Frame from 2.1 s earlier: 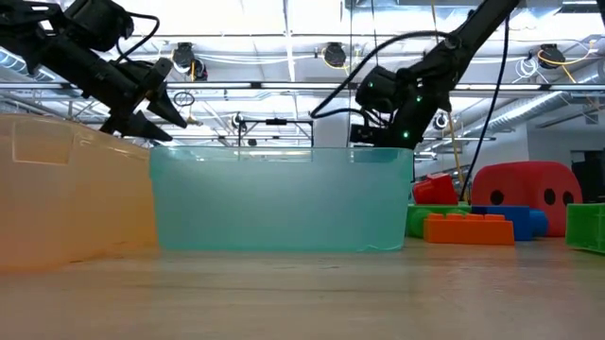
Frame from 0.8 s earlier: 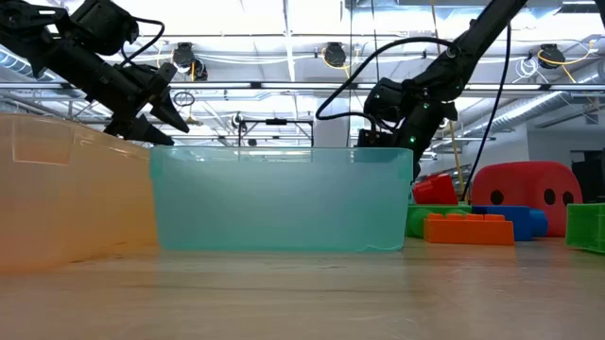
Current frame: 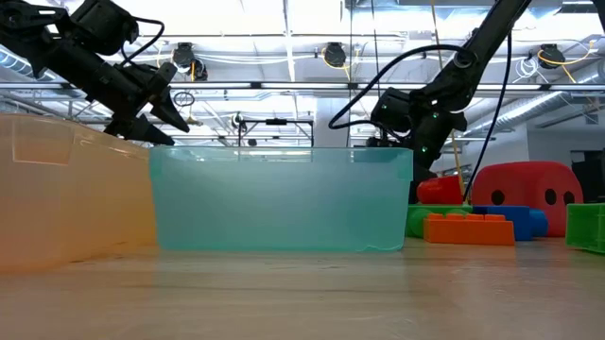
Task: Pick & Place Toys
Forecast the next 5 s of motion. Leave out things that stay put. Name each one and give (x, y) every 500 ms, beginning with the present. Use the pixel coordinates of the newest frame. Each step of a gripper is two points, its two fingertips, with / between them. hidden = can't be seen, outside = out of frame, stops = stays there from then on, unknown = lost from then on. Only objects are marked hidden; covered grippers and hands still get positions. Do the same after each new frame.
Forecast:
playing card box: hidden hidden hidden hidden hidden (323, 99) (282, 108) (241, 116) (204, 133) hidden hidden
robot's left gripper: (176, 143)/(190, 130) (176, 143)/(190, 130) (177, 143)/(190, 130) (180, 137)/(194, 123) (243, 93)/(248, 77) (305, 97)/(311, 87) (311, 94)/(313, 92) (246, 101)/(249, 99) (189, 142)/(190, 139) (173, 171)/(180, 161) (180, 145)/(192, 136)
robot's right gripper: (387, 216)/(379, 212) (379, 209)/(371, 208) (376, 209)/(375, 208) (367, 154)/(367, 154) (346, 122)/(346, 123) (344, 119)/(343, 120) (344, 119)/(344, 120) (363, 109)/(361, 112) stops

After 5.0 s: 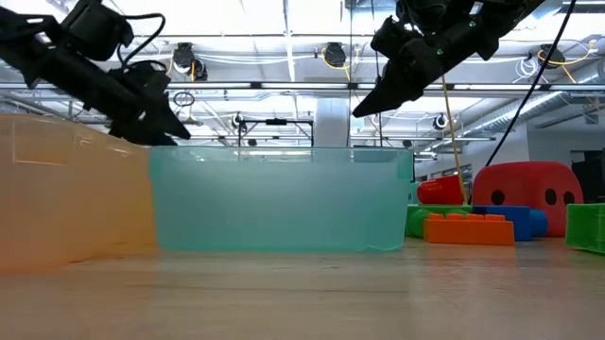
teal foam die: (402, 201) (402, 201) (402, 201) (402, 201) (402, 201) (400, 198) (392, 175) (374, 125) (335, 57) (325, 31) (324, 17)
robot's left gripper: (180, 145)/(192, 136) (179, 131)/(192, 120) (181, 120)/(192, 106) (181, 120)/(192, 106) (181, 120)/(192, 106) (181, 120)/(192, 106) (182, 119)/(192, 105) (183, 119)/(193, 103) (233, 76)/(232, 55) (271, 49)/(267, 26) (284, 49)/(283, 23)
robot's right gripper: (362, 111)/(360, 113) (404, 144)/(403, 139) (414, 151)/(415, 144) (433, 186)/(428, 168) (438, 200)/(435, 185) (437, 196)/(435, 188) (406, 156)/(406, 150) (384, 113)/(384, 113) (354, 48)/(350, 55) (349, 15)/(344, 24) (351, 9)/(345, 19)

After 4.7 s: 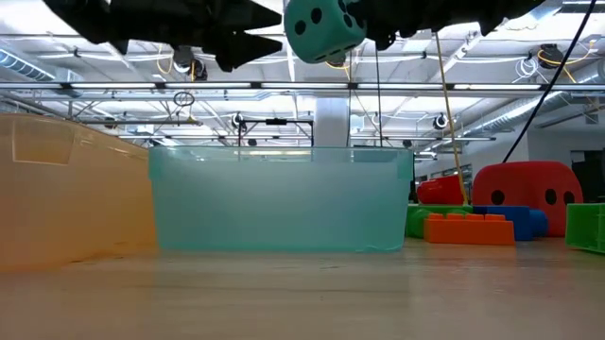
teal foam die: (324, 25) (323, 11) (320, 8) (316, 5) (313, 1) (311, 0) (246, 52) (166, 116) (102, 168) hidden hidden
robot's left gripper: (283, 46)/(282, 20) (293, 30)/(293, 1) (320, 31)/(319, 3) outside outside outside outside (95, 120)/(92, 118) (95, 144)/(78, 142) (75, 149)/(48, 141) (95, 131)/(78, 117)
robot's right gripper: (349, 15)/(344, 23) outside/(343, 10) (338, 2)/(332, 12) (339, 6)/(332, 16) outside/(334, 13) (335, 24)/(327, 37) (338, 30)/(330, 42) stops

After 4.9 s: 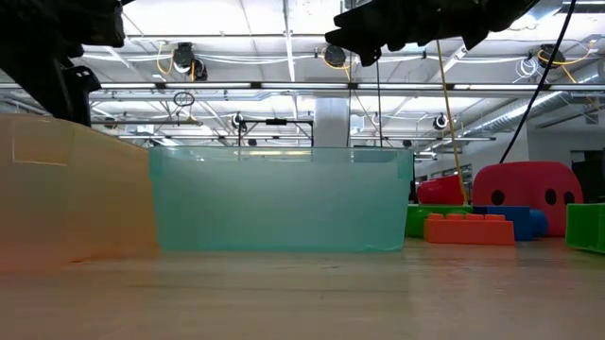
red foam die: (527, 198) (527, 198) (527, 198) (527, 198) (527, 198) (527, 198) (527, 198) (527, 198) (530, 196) (538, 192) (529, 177)
robot's left gripper: (90, 136)/(71, 123) (131, 92)/(121, 67) (92, 104)/(65, 63) outside (58, 190)/(54, 189) (95, 183)/(93, 182) (154, 75)/(152, 72) (173, 44)/(172, 42) stops
robot's right gripper: (338, 29)/(331, 40) (354, 26)/(344, 39) (369, 33)/(356, 46) (367, 30)/(355, 43) (366, 28)/(354, 41) (366, 28)/(354, 41) outside (508, 126)/(469, 123) (550, 168)/(503, 167) (586, 189)/(536, 191) (578, 189)/(566, 190)

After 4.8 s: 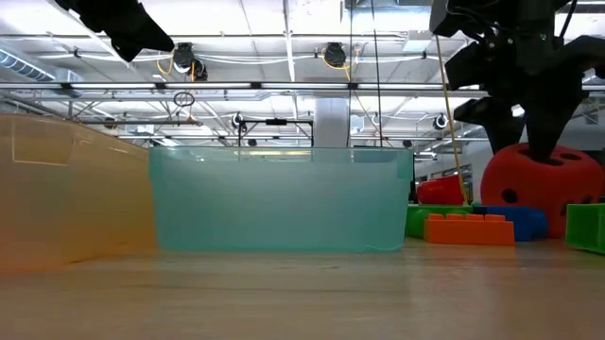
red foam die: (543, 191) (509, 156) (475, 121) (435, 82) (367, 17) hidden hidden hidden hidden hidden hidden
robot's left gripper: (174, 48)/(173, 46) (175, 49)/(174, 46) (194, 22)/(194, 18) (241, 73)/(249, 58) (286, 60)/(294, 54) outside outside outside (290, 7)/outside outside outside
robot's right gripper: (577, 190)/(552, 191) (571, 181)/(559, 182) (474, 96)/(469, 97) (441, 54)/(437, 56) outside outside outside outside outside outside outside

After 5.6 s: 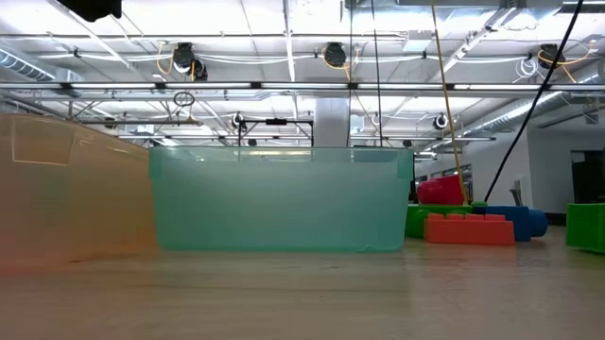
red foam die: hidden hidden (153, 5) (108, 33) (33, 80) (36, 172) stops
robot's left gripper: outside outside outside (41, 15)/(32, 7) (22, 48)/outside (47, 48)/(12, 10) outside (179, 46)/(177, 36) (180, 79)/(180, 71) (181, 103)/(184, 95) (183, 113)/(186, 106)
robot's right gripper: outside outside outside outside outside outside (361, 24)/(358, 26) (376, 75)/(373, 75) (374, 133)/(377, 132) (355, 183)/(371, 180) (362, 212)/(379, 208)

